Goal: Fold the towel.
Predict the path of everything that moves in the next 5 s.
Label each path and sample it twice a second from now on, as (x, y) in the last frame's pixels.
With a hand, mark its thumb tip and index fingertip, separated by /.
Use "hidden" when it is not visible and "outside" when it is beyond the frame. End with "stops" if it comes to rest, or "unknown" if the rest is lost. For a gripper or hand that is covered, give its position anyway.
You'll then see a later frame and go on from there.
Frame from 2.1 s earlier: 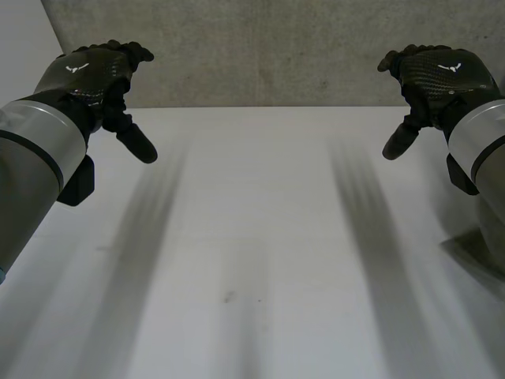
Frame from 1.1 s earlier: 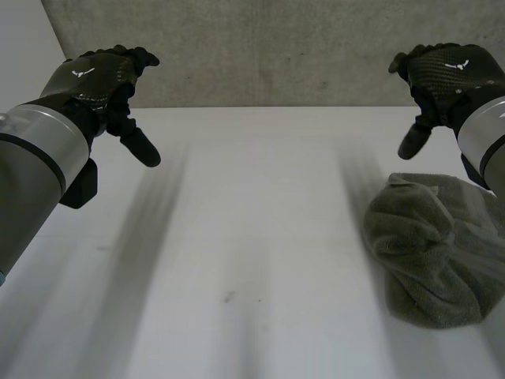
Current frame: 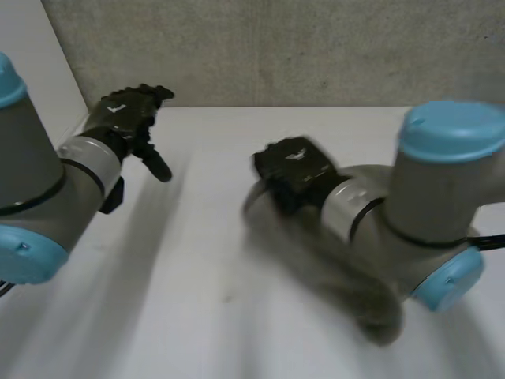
gray towel: (341, 245) (288, 263) (288, 263) (288, 263) (276, 255) (247, 235) (222, 228) (234, 182) (256, 126) (262, 143) (265, 178)
left robot hand: (167, 178)/(173, 96) (163, 177)/(166, 95) (191, 217)/(206, 138) (245, 249)/(272, 184) (240, 242)/(263, 201) (177, 196)/(193, 165) (134, 188)/(148, 161) (110, 143)/(119, 114) (89, 87)/(92, 55) (111, 122)/(114, 93) (143, 179)/(148, 155)
right robot hand: (284, 210)/(260, 178) (306, 232)/(275, 163) (357, 245)/(333, 178) (395, 248)/(375, 184) (402, 263)/(379, 199) (397, 281)/(359, 219) (368, 259)/(341, 201) (386, 173)/(366, 124) (416, 75)/(403, 35) (398, 116)/(380, 82) (367, 191)/(343, 162)

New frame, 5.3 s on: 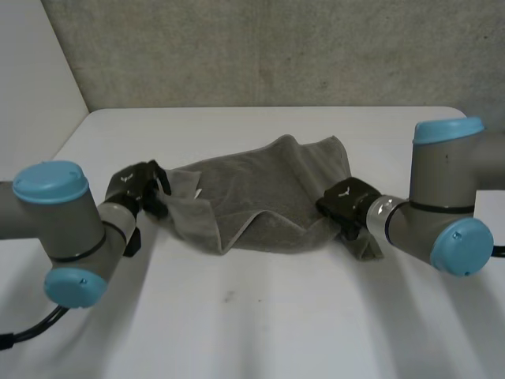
gray towel: (266, 199) (266, 200) (266, 201) (266, 201) (266, 201) (266, 200) (251, 197) (252, 127) (245, 82) (233, 55) (245, 132)
left robot hand: (163, 213)/(169, 193) (177, 223)/(192, 191) (191, 233)/(214, 190) (181, 235)/(205, 207) (183, 224)/(205, 198) (185, 213)/(205, 189) (115, 184)/(124, 169) (64, 91)/(71, 60) (50, 34)/(57, 10) (62, 0)/(67, 0) (93, 103)/(99, 96)
right robot hand: (349, 236)/(320, 210) (349, 243)/(321, 215) (350, 249)/(321, 220) (350, 249)/(322, 220) (354, 246)/(327, 217) (357, 243)/(332, 214) (369, 253)/(357, 221) (438, 89)/(423, 63) (445, 15)/(428, 0) (410, 0)/(391, 0) (377, 134)/(359, 120)

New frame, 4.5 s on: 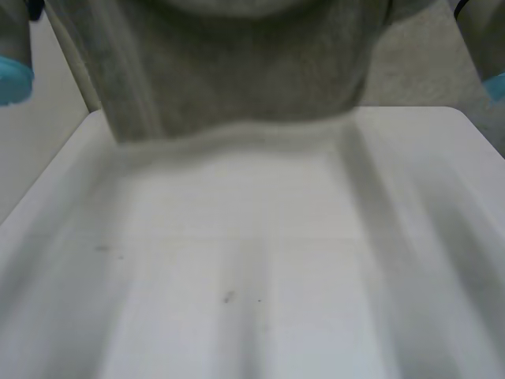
gray towel: (233, 55) (245, 132) (253, 178) (255, 178) (267, 208) (272, 219) (273, 215) (274, 211) (275, 211) (279, 211) (283, 216)
left robot hand: (62, 0)/(67, 0) (93, 103)/(99, 96) (111, 166)/(118, 154) (109, 167)/(116, 155) (95, 233)/(106, 219) (112, 213)/(122, 192) (135, 189)/(138, 146) (152, 180)/(149, 114) (149, 202)/(144, 129) stops
right robot hand: (410, 0)/(391, 0) (377, 134)/(359, 120) (363, 218)/(346, 196) (376, 225)/(363, 206) (445, 244)/(415, 217) (421, 206)/(395, 181) (408, 180)/(387, 141) (409, 180)/(390, 129) (425, 246)/(407, 208) (418, 238)/(401, 211) (332, 242)/(309, 211)

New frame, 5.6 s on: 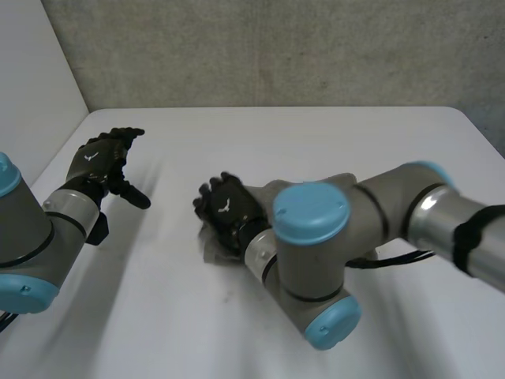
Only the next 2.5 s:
gray towel: (288, 223) (288, 223) (288, 223) (278, 225) (254, 226) (254, 226)
left robot hand: (147, 205)/(143, 132) (186, 200)/(190, 120) (189, 214)/(192, 137) (185, 207)/(187, 129) (174, 195)/(174, 117) (219, 252)/(225, 185)
right robot hand: (229, 247)/(198, 211) (379, 271)/(355, 222) (377, 250)/(354, 220) (343, 216)/(323, 180) (221, 257)/(190, 211) (294, 240)/(276, 179)

